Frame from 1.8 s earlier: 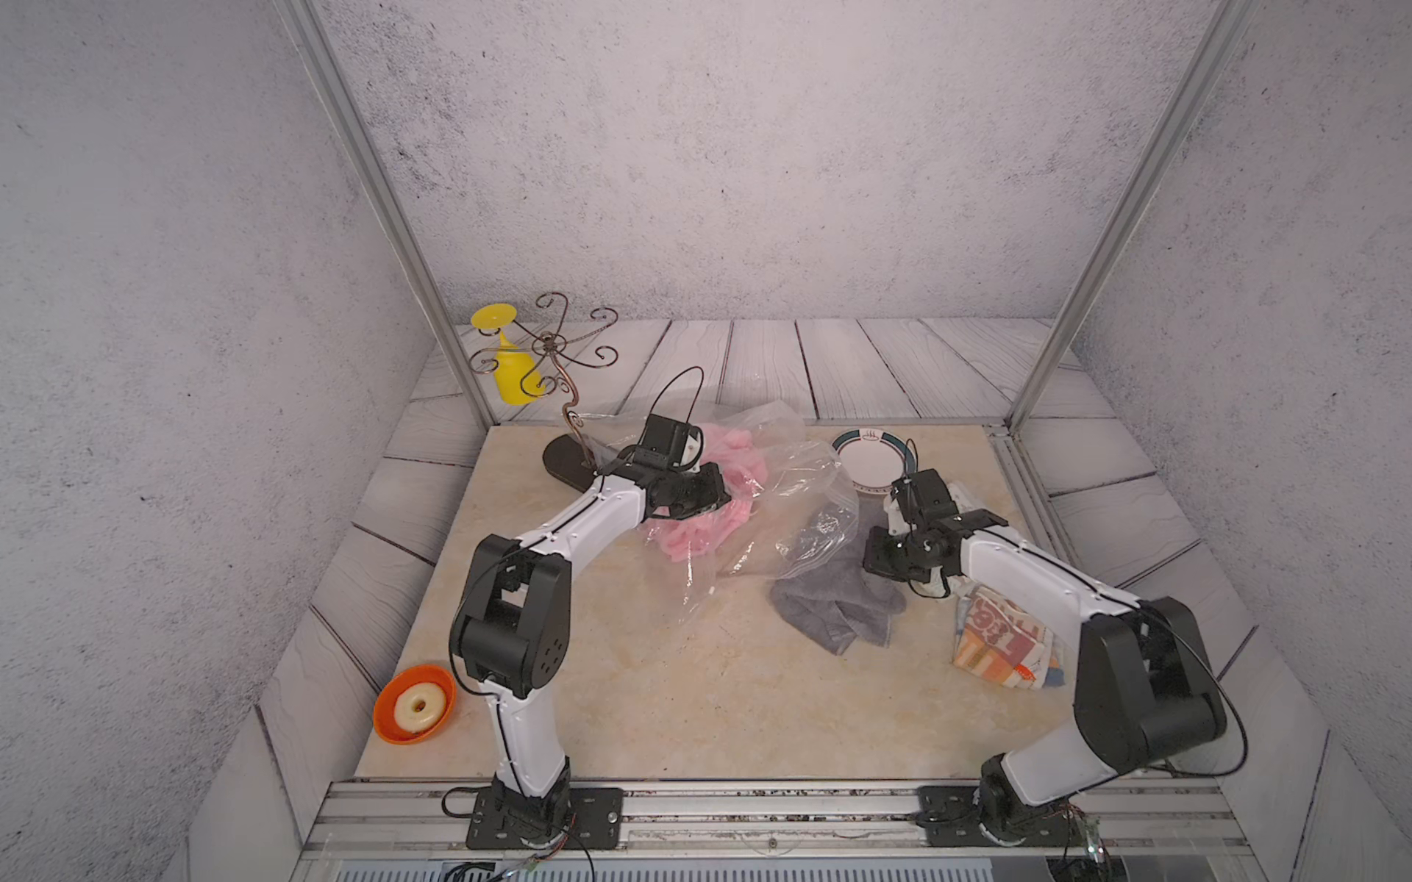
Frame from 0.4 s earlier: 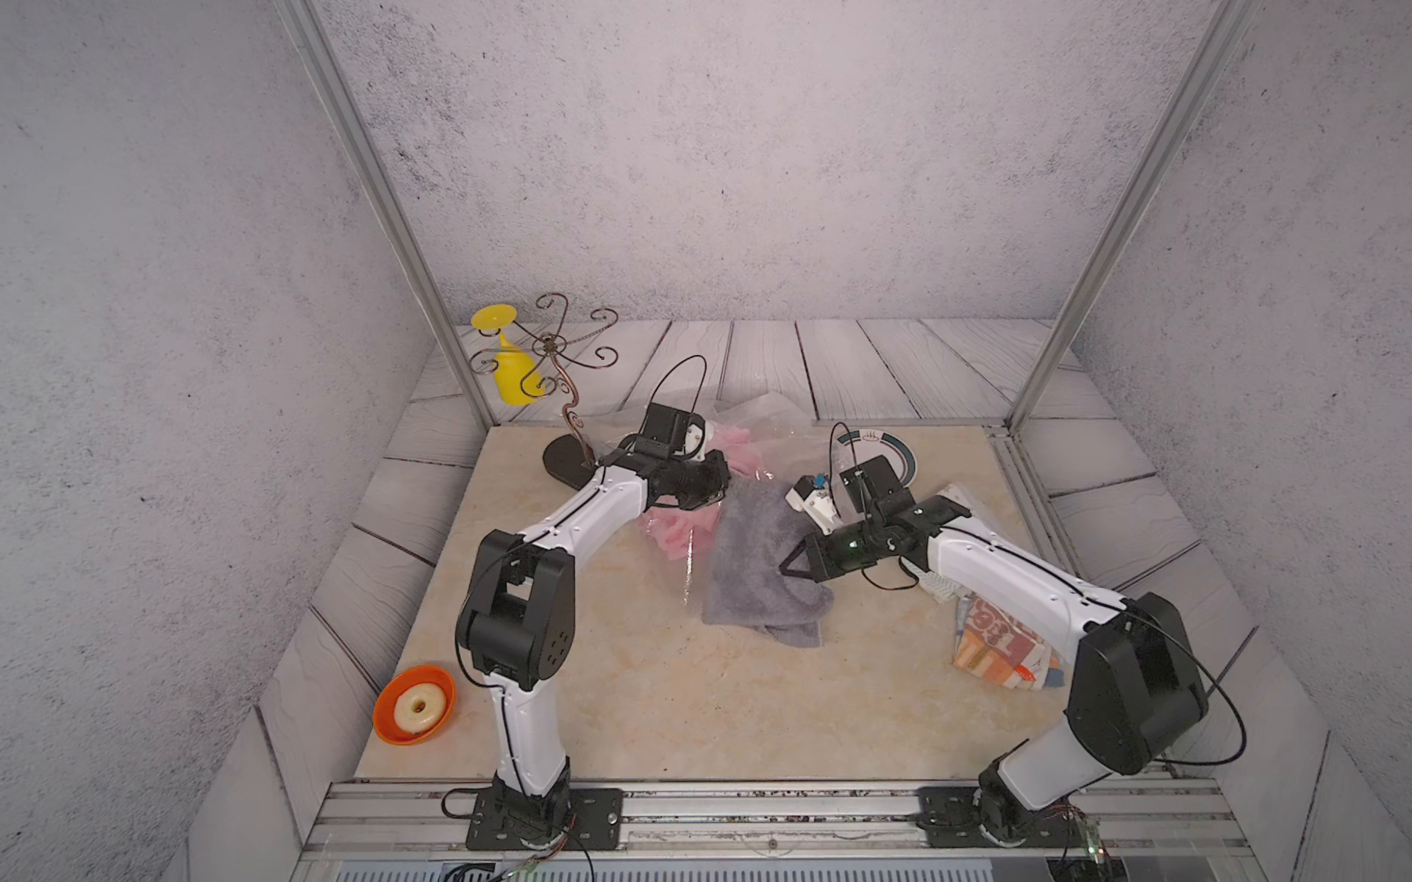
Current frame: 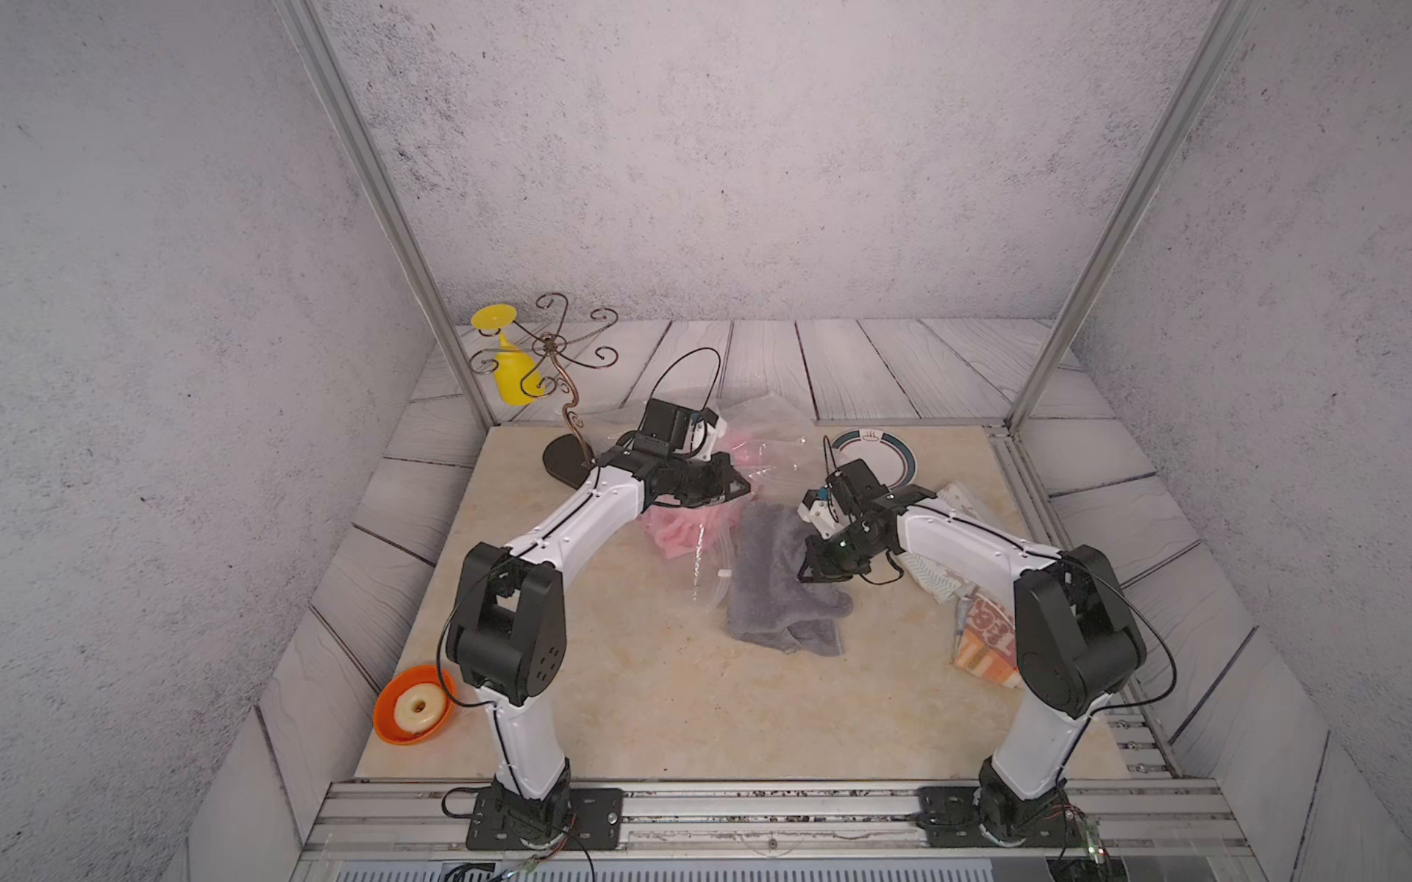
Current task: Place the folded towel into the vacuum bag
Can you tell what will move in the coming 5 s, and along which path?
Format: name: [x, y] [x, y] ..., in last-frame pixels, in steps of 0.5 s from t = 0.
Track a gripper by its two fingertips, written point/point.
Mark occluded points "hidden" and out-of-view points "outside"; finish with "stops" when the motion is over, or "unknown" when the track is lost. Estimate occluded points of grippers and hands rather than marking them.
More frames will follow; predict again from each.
grey folded towel: [788, 576] [797, 547] [803, 509] [803, 519] [802, 526] [801, 530] [799, 533] [797, 529] [772, 518] [783, 529] [788, 535]
robot's left gripper: [749, 488]/[750, 488] [755, 508]/[756, 508] [750, 509]/[751, 509] [801, 514]/[802, 514] [801, 508]/[802, 508] [775, 502]/[776, 502] [767, 504]/[768, 504] [779, 502]/[780, 502] [815, 507]/[815, 507] [779, 512]/[780, 512] [772, 521]/[773, 521]
robot's right gripper: [802, 577]/[806, 577] [816, 527]/[818, 530] [829, 475]/[830, 478] [811, 490]/[812, 493] [814, 506]/[817, 509] [811, 507]/[845, 520] [869, 538]/[901, 555] [832, 540]/[852, 553] [774, 489]/[785, 507] [795, 511]/[826, 528] [848, 549]/[880, 563]

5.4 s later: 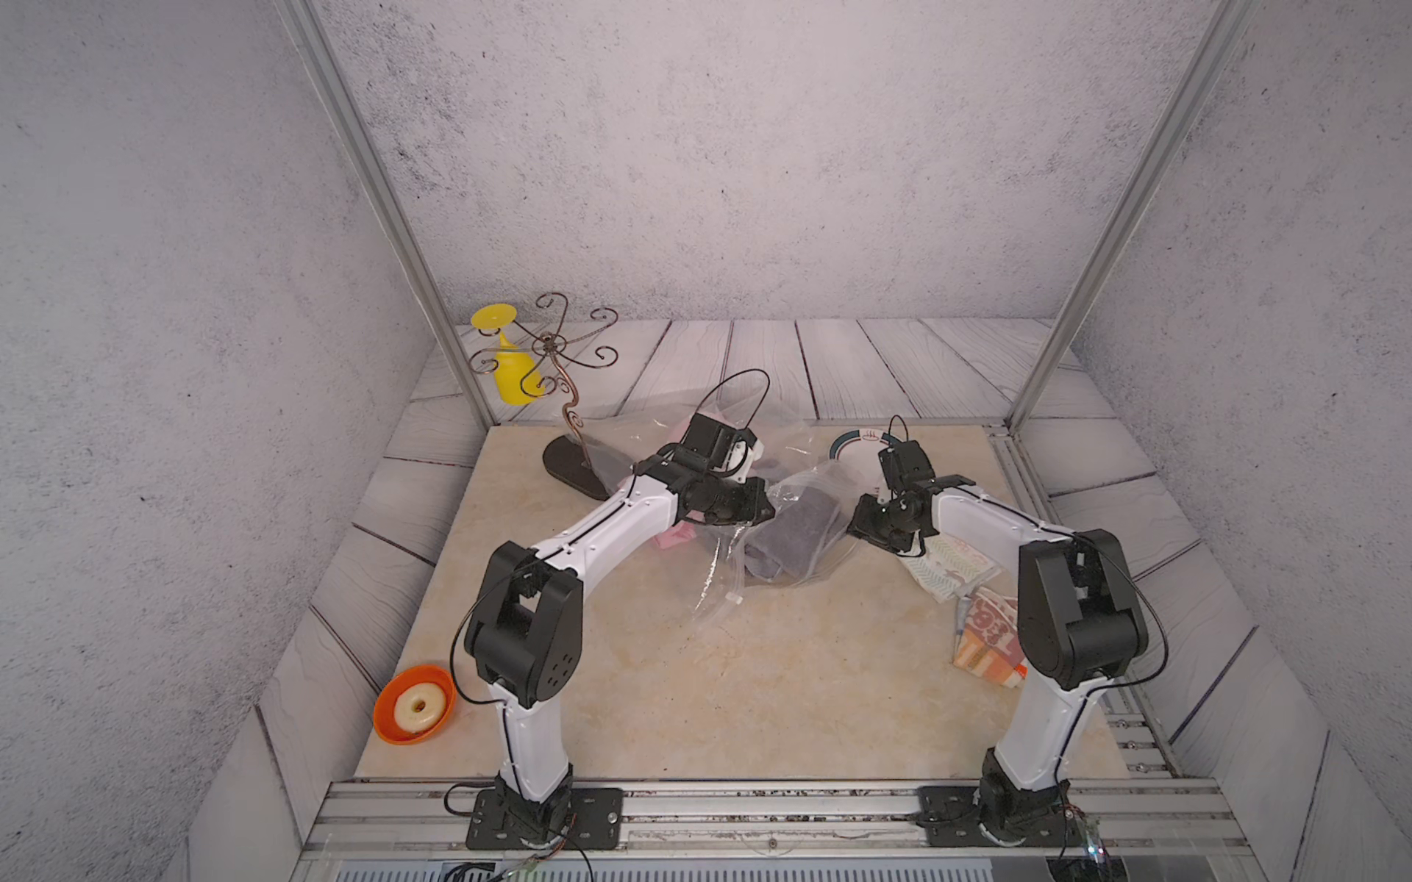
clear plastic vacuum bag: [735, 483] [737, 481] [746, 471] [758, 473] [772, 481] stops
pink towel: [695, 478] [697, 483] [696, 478] [705, 473] [722, 468] stops
grey folded towel: [790, 534] [788, 534] [772, 508] [776, 504] [795, 514] [804, 521] [799, 524] stops
cream patterned folded towel: [946, 542] [946, 542] [946, 542] [946, 542] [946, 542] [946, 542] [942, 542] [928, 547] [919, 550] [918, 549] [914, 535]
robot's left gripper: [772, 513]/[773, 513] [764, 509]/[765, 509] [757, 505]/[758, 505] [712, 382]/[713, 382] [749, 461]/[749, 461] [750, 499]/[751, 498] [737, 496]/[738, 495] [727, 493]/[728, 493] stops
robot's right gripper: [849, 530]/[868, 538] [856, 525]/[858, 526] [836, 492]/[836, 493] [843, 407]/[843, 407] [877, 453]/[877, 453] [942, 524]/[974, 555] [932, 555]/[963, 580] [859, 562]/[892, 579] [918, 551]/[954, 585] [908, 563]/[933, 602] [922, 560]/[934, 578]

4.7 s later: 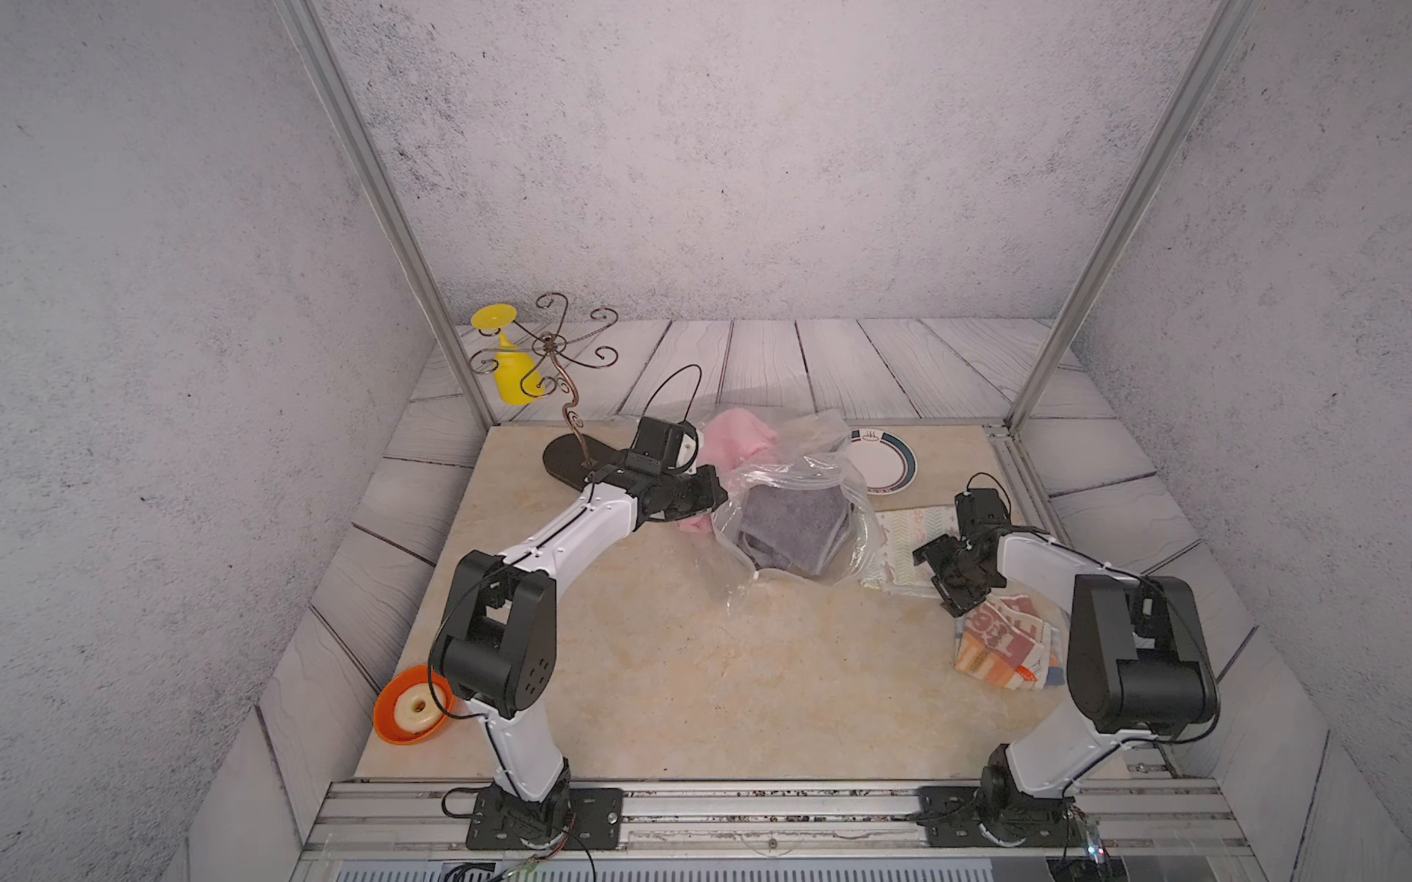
clear plastic vacuum bag: [774, 483] [774, 483] [772, 483] [772, 483] [773, 483] [773, 482] [766, 482] [755, 485] [751, 486] stops
pink towel: [726, 461] [726, 461] [726, 461] [726, 461] [727, 460] [727, 460] [722, 465] [718, 470] [712, 473] [704, 477] [699, 481]
cream patterned folded towel: [918, 549] [910, 530] [911, 509] [879, 450] [812, 474] [796, 563] [817, 544] [808, 535] [796, 524] [768, 506] [775, 513]
robot's left gripper: [724, 496]/[726, 496] [722, 497]/[723, 496] [721, 495]/[722, 495] [722, 495]/[723, 495] [726, 495]/[727, 495] [739, 495]/[740, 495] [762, 500]/[763, 500] [788, 521]/[789, 521] [789, 506]/[790, 507] [805, 511]/[806, 511] [763, 465]/[764, 465]
robot's right gripper: [919, 566]/[942, 603] [925, 559]/[927, 562] [929, 517]/[932, 520] [917, 445]/[920, 447] [810, 475]/[811, 475] [822, 574]/[825, 575] [848, 548]/[850, 550] [830, 518]/[832, 520] [843, 524]/[846, 526] [783, 484]/[785, 486] [818, 520]/[820, 522]

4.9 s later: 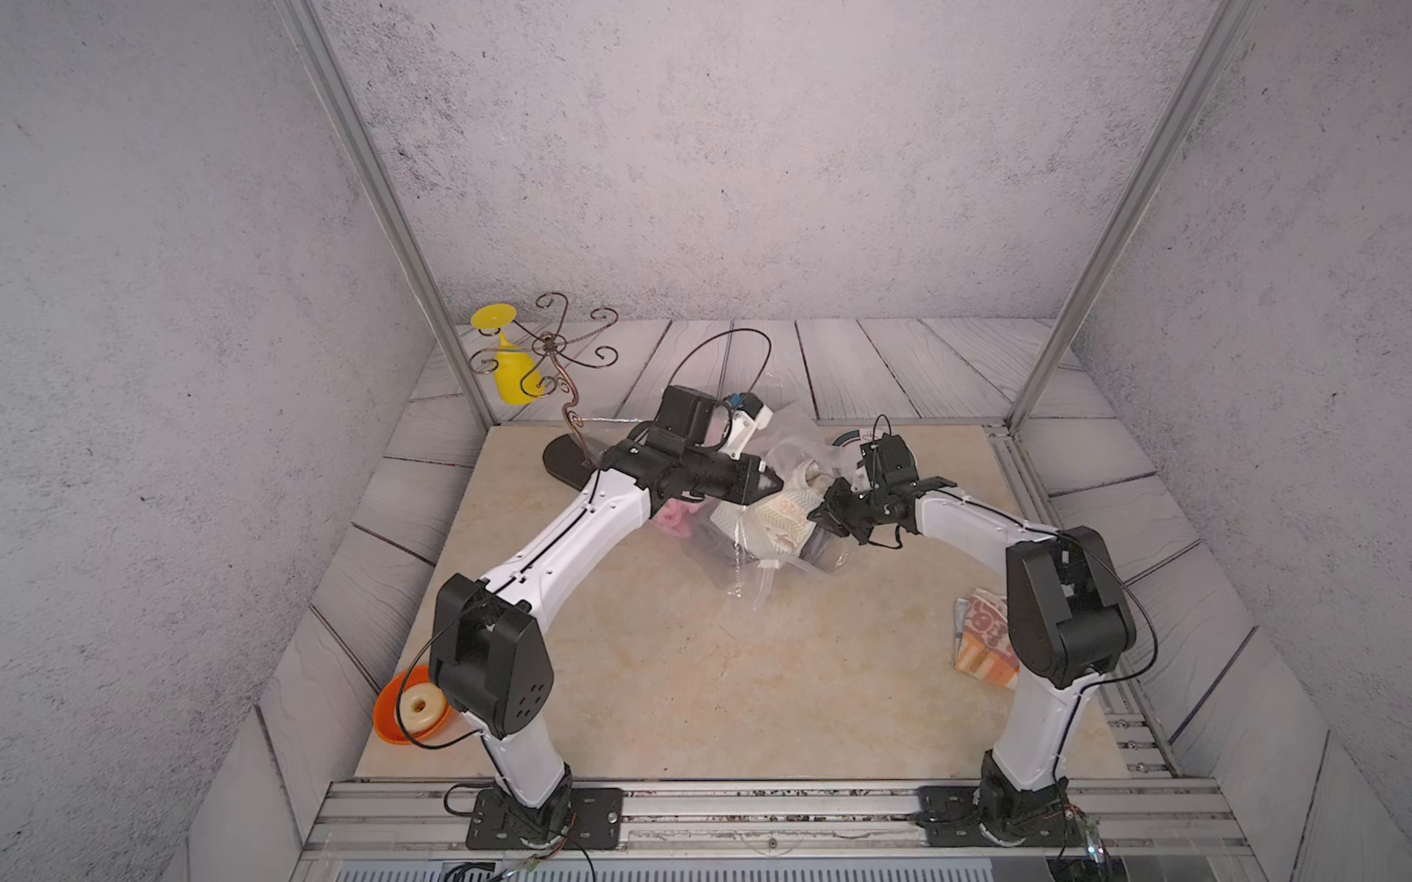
clear plastic vacuum bag: [741, 485] [744, 483] [738, 485] [737, 486] [748, 490] [794, 493] [794, 494] [769, 494] stops
pink towel: [699, 481] [699, 481] [703, 482] [703, 486] [707, 486] [744, 482] [747, 474] [731, 466] stops
grey folded towel: [774, 523] [774, 520] [776, 526] [774, 528] [782, 536] [818, 556] [806, 561] [772, 558] [761, 560] [772, 559] [786, 556]
cream patterned folded towel: [774, 514] [777, 512] [780, 522] [781, 524] [786, 534] [820, 550] [808, 552] [773, 547] [761, 549] [772, 547] [786, 543]
orange and blue patterned towel: [1008, 637] [1008, 637] [1008, 637] [1008, 637] [1008, 637] [1008, 637] [967, 608] [914, 571] [899, 562] [891, 553] [873, 546]
robot's left gripper: [781, 484]/[782, 485] [785, 475]/[785, 475] [802, 493]/[803, 493] [814, 483]/[815, 483] [779, 495]/[780, 495] [768, 507]/[769, 507] [743, 497]/[744, 497] [690, 488]/[691, 488] [689, 489]/[690, 489] [721, 489]/[722, 489] [763, 494]/[763, 493]
robot's right gripper: [810, 517]/[812, 519] [812, 512]/[822, 521] [812, 470]/[826, 485] [796, 489]/[808, 502] [822, 500]/[852, 523] [968, 586]/[999, 629] [953, 617]/[983, 653] [861, 547]/[891, 570] [888, 567]/[928, 591] [884, 572]/[892, 579] [900, 511]/[902, 512]

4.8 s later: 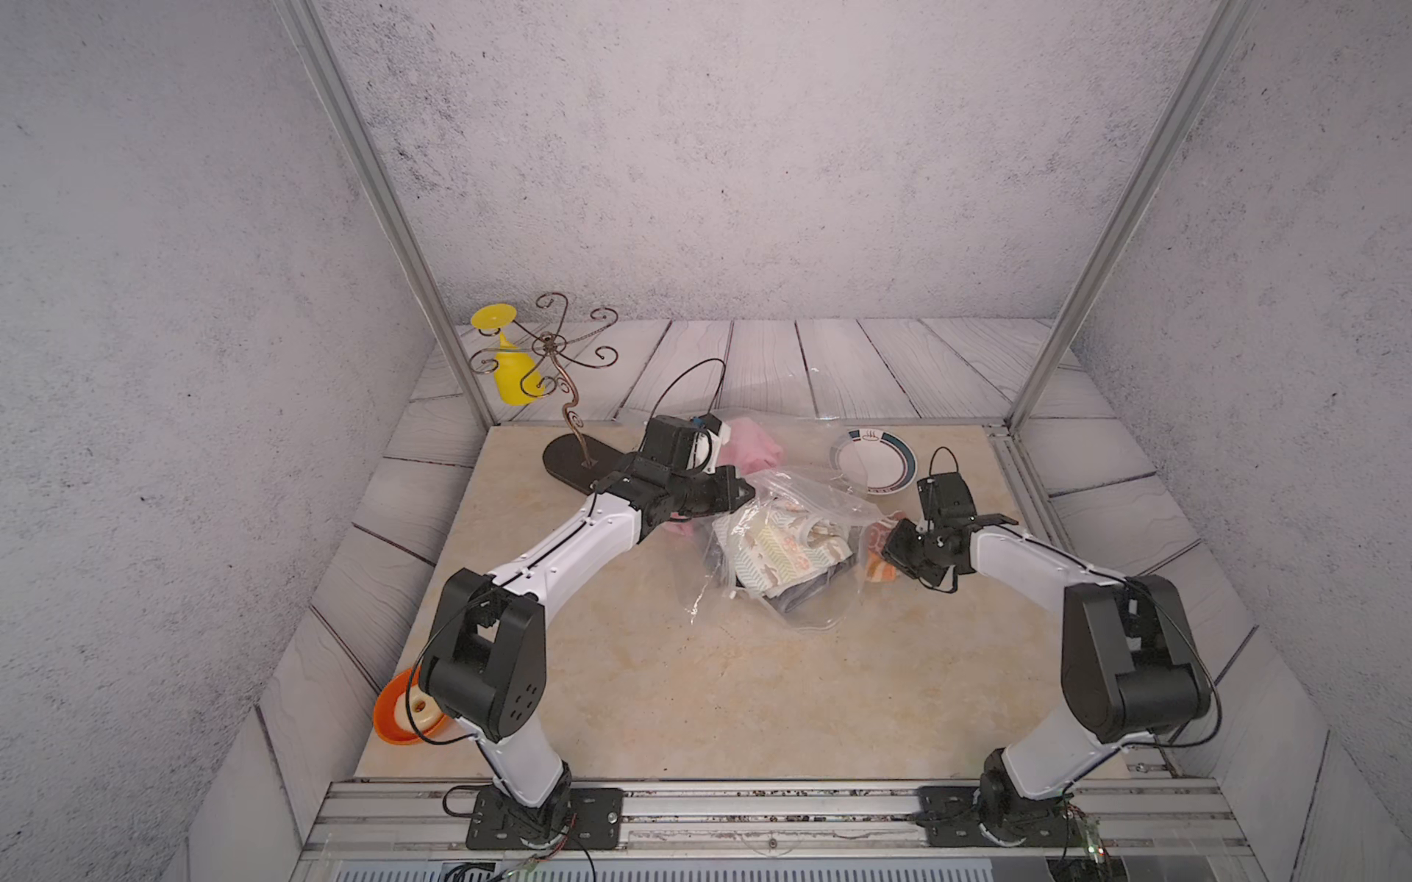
clear plastic vacuum bag: [770, 498] [764, 496] [759, 494] [748, 490] [739, 491] [736, 494] stops
pink towel: [726, 472] [723, 474] [719, 476] [712, 476] [705, 475] stops
orange and blue patterned towel: [889, 549] [848, 541] [808, 534] [803, 530] [802, 520] [798, 527] [794, 542] stops
robot's left gripper: [753, 493]/[754, 492] [767, 488]/[769, 488] [776, 471]/[777, 471] [787, 483]/[788, 483] [811, 509]/[812, 509] [799, 509]/[800, 509] [799, 524]/[800, 524] [800, 537]/[801, 538] [791, 537]/[792, 537] [790, 536]/[791, 537] [792, 549]/[793, 550]
robot's right gripper: [889, 558]/[891, 560] [882, 440]/[885, 441] [808, 553]/[810, 553] [815, 541]/[818, 541] [776, 485]/[779, 487] [814, 495]/[849, 510] [855, 513]/[889, 529] [835, 506]/[864, 521] [824, 506]/[854, 521] [843, 509]/[871, 519] [877, 511]/[878, 512]

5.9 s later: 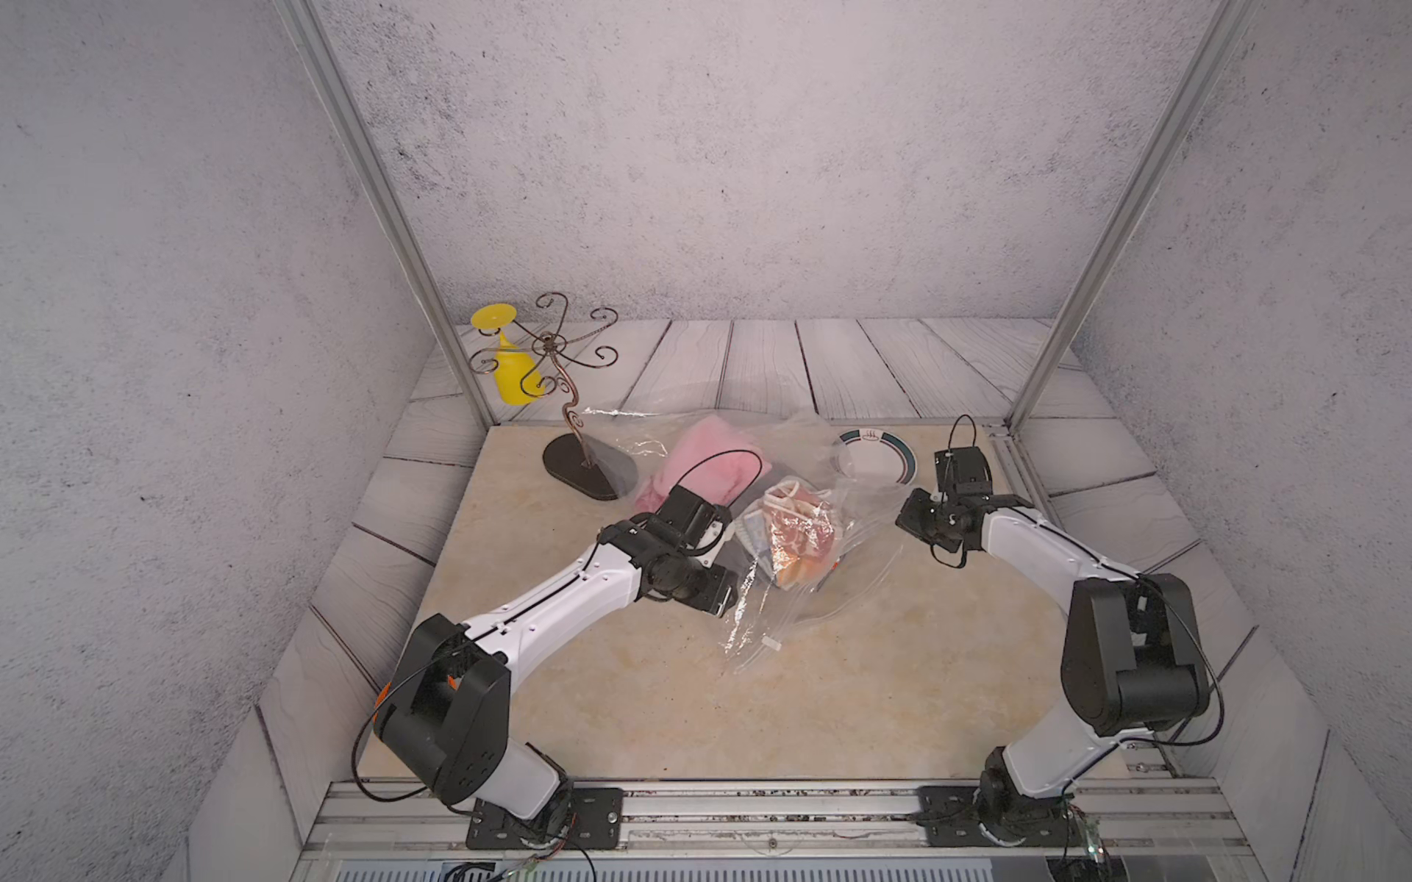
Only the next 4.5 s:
clear plastic vacuum bag: [752, 512] [751, 508] [747, 493] [749, 488] [743, 483] [735, 483] [737, 485] stops
grey folded towel: [779, 542] [782, 541] [797, 532] [800, 526] [793, 521] [781, 513] stops
cream patterned folded towel: [788, 531] [790, 530] [801, 522] [803, 517] [797, 512] [782, 505] stops
orange and blue patterned towel: [803, 534] [805, 531] [813, 519] [816, 514] [810, 512] [793, 505] [785, 503] stops
robot's left gripper: [703, 589]/[735, 601] [699, 631]/[736, 641] [756, 569]/[757, 569] [758, 566]/[760, 566] [765, 571]/[766, 572] [769, 575]/[770, 575] [755, 570]/[756, 571] [743, 581]/[744, 581] stops
robot's right gripper: [908, 522]/[909, 522] [897, 514]/[897, 514] [875, 497]/[877, 498] [866, 525]/[880, 537] [824, 540]/[835, 553] [773, 504]/[783, 518] [820, 527]/[839, 545] [863, 498]/[884, 513] [875, 477]/[894, 490] [845, 489]/[856, 497]

